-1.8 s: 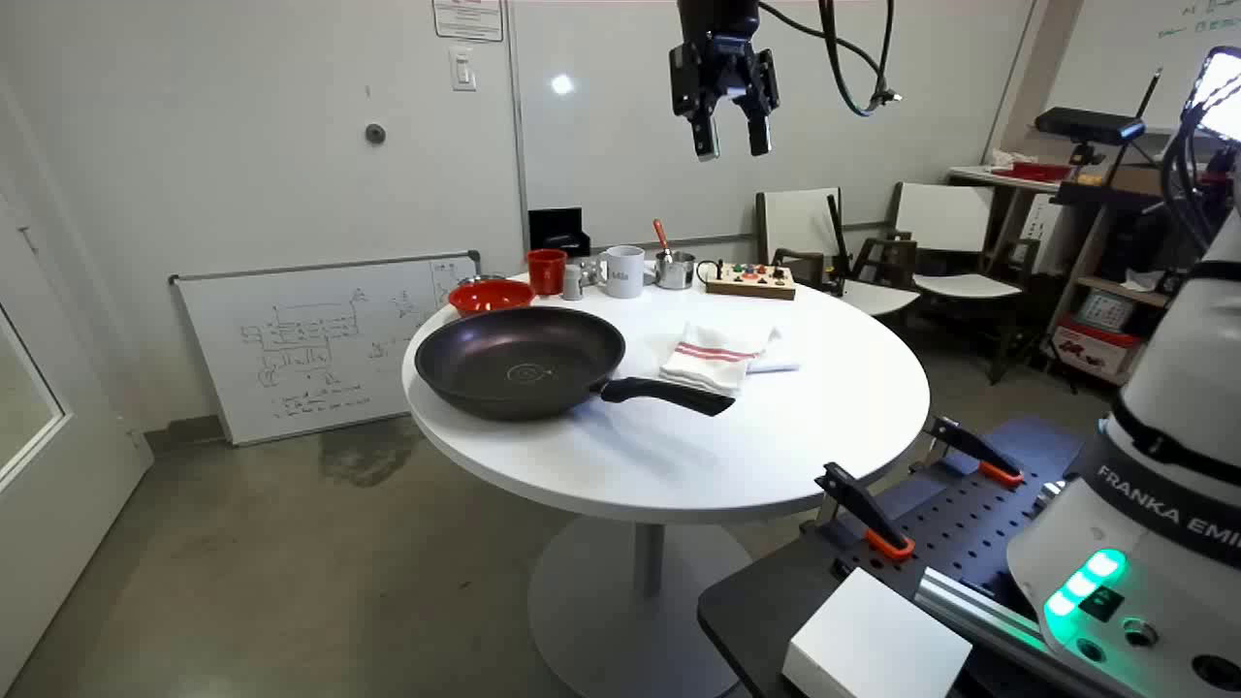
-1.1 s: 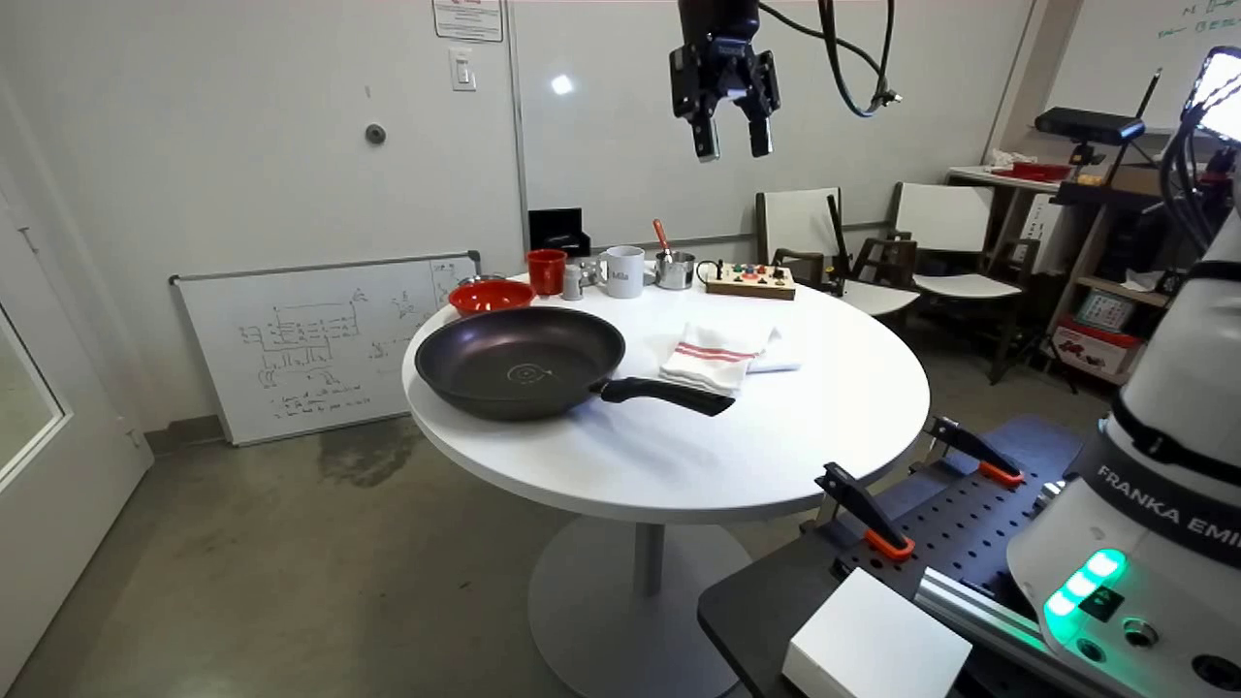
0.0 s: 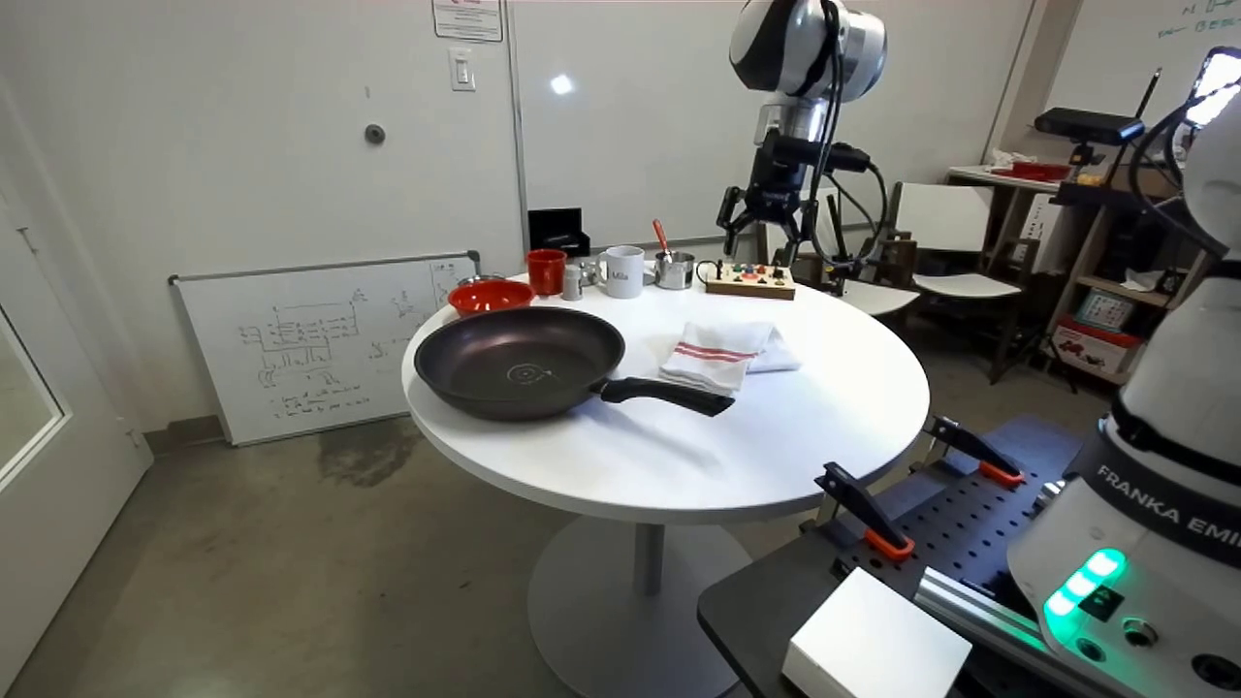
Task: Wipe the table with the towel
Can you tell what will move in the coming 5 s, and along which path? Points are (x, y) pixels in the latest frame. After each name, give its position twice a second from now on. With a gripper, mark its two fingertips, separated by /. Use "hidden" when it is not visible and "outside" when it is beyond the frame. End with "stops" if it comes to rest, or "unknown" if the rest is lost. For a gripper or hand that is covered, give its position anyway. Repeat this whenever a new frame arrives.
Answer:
gripper: (785, 267)/(733, 261) (738, 246)/(692, 250) (753, 248)/(716, 270) (763, 281)/(725, 303) (762, 283)/(724, 306) (761, 295)/(720, 313) (755, 309)/(712, 322) (754, 319)/(711, 332) (754, 335)/(712, 349) (735, 347)/(713, 355) (721, 350)/(714, 352)

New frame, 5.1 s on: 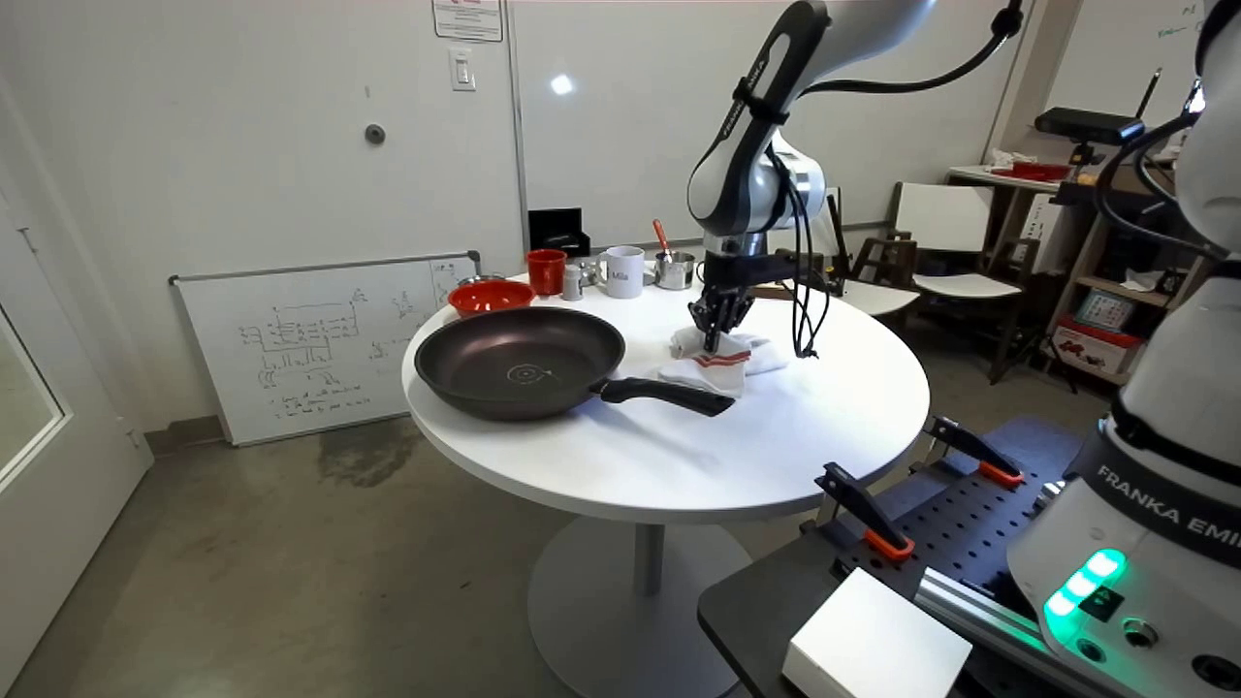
white towel with red stripes: (719, 359) (717, 359) (745, 357) (793, 354) (823, 353) (780, 351) (721, 348) (717, 344) (714, 340) (725, 337) (765, 336)
gripper: (717, 351)/(710, 353) (716, 352)/(709, 355) (747, 347)/(740, 349) (800, 344)/(793, 346) (838, 345)/(830, 346) (813, 341)/(805, 343) (712, 343)/(705, 344) (655, 349)/(648, 351) (683, 338)/(676, 340) (738, 329)/(731, 330) (797, 326)/(789, 328)

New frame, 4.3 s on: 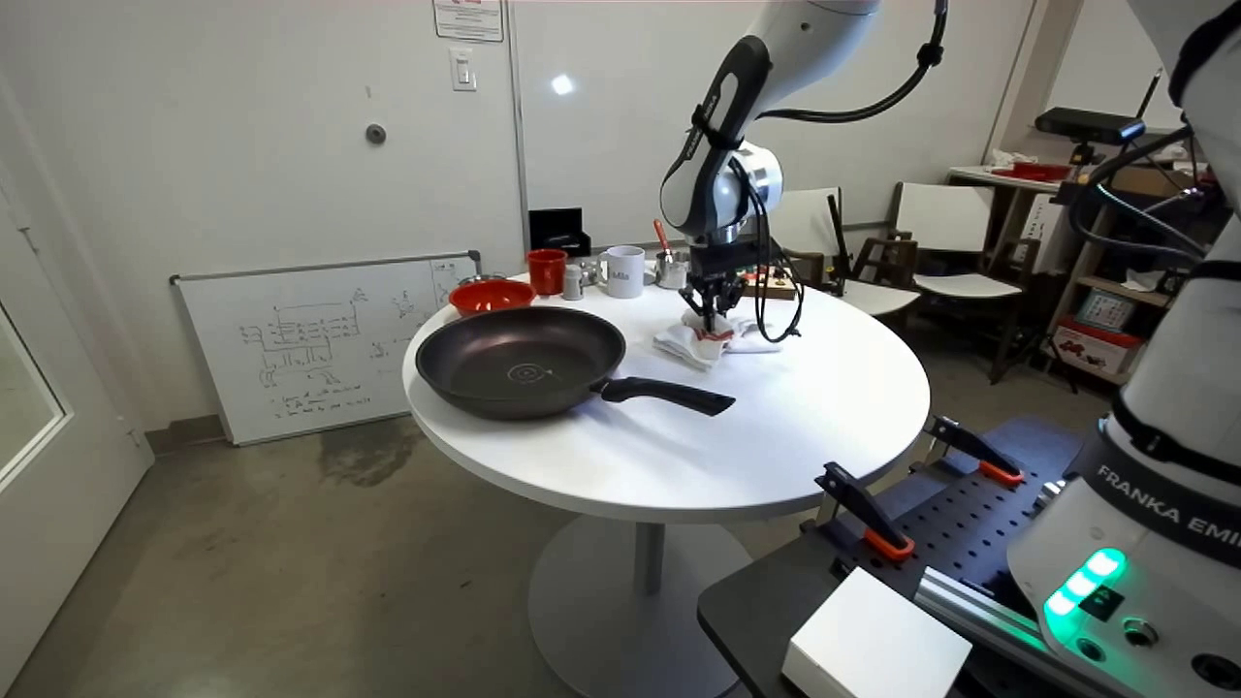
white towel with red stripes: (712, 337) (752, 336) (792, 335) (826, 333) (767, 330) (677, 329) (619, 328) (643, 320) (681, 315) (741, 312) (798, 311)
gripper: (720, 331)/(713, 333) (776, 326)/(768, 328) (833, 327)/(825, 328) (839, 327)/(832, 328) (773, 321)/(767, 322) (682, 323)/(676, 324) (618, 327)/(612, 328) (629, 319)/(623, 320) (685, 307)/(679, 308) (748, 302)/(742, 304) (810, 305)/(804, 308)

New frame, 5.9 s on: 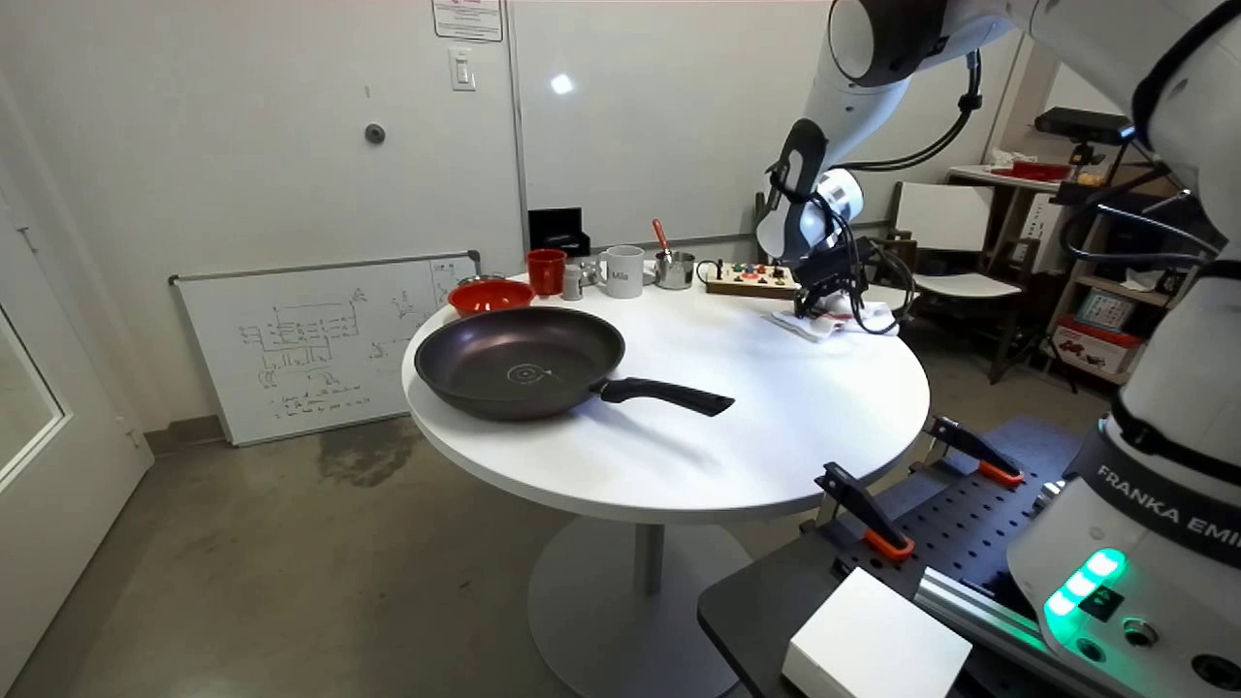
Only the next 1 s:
gripper: (860, 310)/(829, 324) (856, 269)/(814, 285) (841, 246)/(796, 252)

